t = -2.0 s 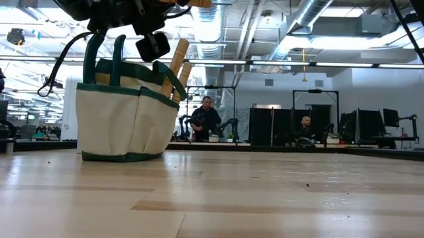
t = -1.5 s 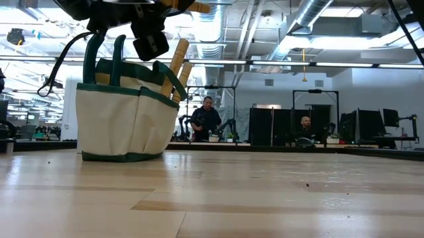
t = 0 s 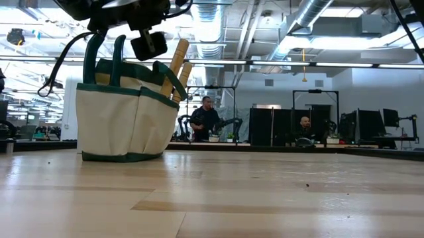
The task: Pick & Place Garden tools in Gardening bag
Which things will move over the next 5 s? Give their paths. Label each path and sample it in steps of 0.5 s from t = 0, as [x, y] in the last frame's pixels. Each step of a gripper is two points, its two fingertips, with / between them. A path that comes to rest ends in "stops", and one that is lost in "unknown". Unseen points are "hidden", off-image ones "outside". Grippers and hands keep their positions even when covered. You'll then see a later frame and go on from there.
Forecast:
robot's right gripper: [177, 3]/outside outside outside outside outside outside outside outside outside outside [149, 12]/[150, 15]

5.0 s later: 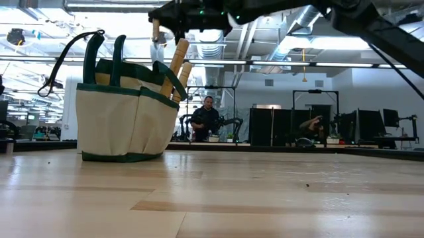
small wooden-handled trowel: [156, 39] [177, 45] [197, 50] [185, 56] [166, 61] [155, 60] [156, 51] [155, 62] [154, 73] [152, 76] [151, 79]
robot's right gripper: [149, 12]/[150, 15] [154, 29]/[153, 32] [207, 6]/[206, 9] [174, 34]/[173, 37] [151, 46]/[151, 49] [158, 37]/[158, 40] [158, 26]/[157, 29] [158, 53]/[158, 56] [145, 43]/[145, 47] [144, 53]/[144, 56] [143, 61]/[144, 64]

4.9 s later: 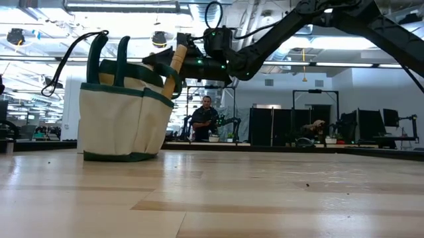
small wooden-handled trowel: [151, 79] [150, 77] [146, 69] [144, 71] [145, 79] hidden hidden hidden hidden [147, 59] [144, 66]
robot's right gripper: [144, 60]/[144, 62] [142, 41]/[142, 44] [139, 51]/[140, 54] [137, 54]/[137, 57] [135, 67]/[136, 69] [134, 82]/[135, 85] [131, 87]/[131, 89] [132, 85]/[133, 87] [137, 42]/[138, 45] [143, 39]/[144, 42] [136, 42]/[136, 45]

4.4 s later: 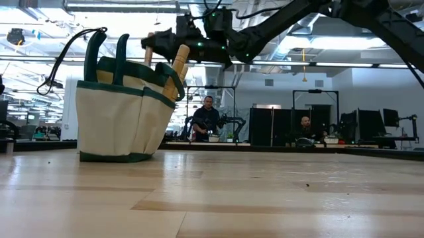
small wooden-handled trowel: [148, 58] [144, 63] [144, 79] hidden hidden hidden [142, 58] stops
robot's right gripper: [142, 38]/[142, 40] [138, 47]/[139, 50] [134, 59]/[135, 62] [132, 71]/[133, 74] [132, 86]/[134, 88] [136, 91]/[137, 92] [135, 40]/[136, 43] [134, 51]/[135, 53] [135, 22]/[135, 26] [133, 51]/[134, 53] [132, 34]/[133, 37]

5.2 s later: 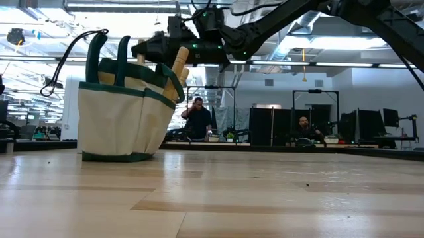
small wooden-handled trowel: [141, 65] [142, 57] [143, 56] [143, 65] [143, 73] hidden hidden hidden hidden hidden hidden
cream and green gardening bag: [126, 108] [121, 105] [117, 103] stops
garden tool with grooved wooden handle: [166, 95] [166, 90] [166, 87] stops
robot's right gripper: [132, 46]/[132, 49] [130, 22]/[130, 26] [144, 24]/[143, 27] [133, 46]/[134, 50] [129, 53]/[130, 56] [125, 51]/[126, 54] [155, 47]/[156, 51] [150, 59]/[151, 62] [141, 74]/[143, 77] [138, 81]/[140, 84] [135, 68]/[139, 79]

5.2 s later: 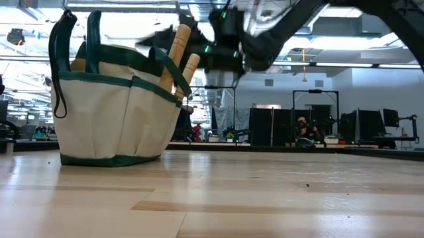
robot's left gripper: outside outside outside outside [80, 19]/[80, 19] [87, 25]/[87, 25] [87, 24]/[87, 24] [87, 22]/[87, 22] stops
robot's right gripper: [135, 48]/[138, 63] outside outside/[278, 2] [311, 20]/[304, 36] [308, 26]/[300, 41] [304, 30]/[297, 45] outside/[315, 14] [297, 67]/[296, 78] [310, 125]/[311, 133] [314, 135]/[315, 141] [314, 135]/[315, 141]

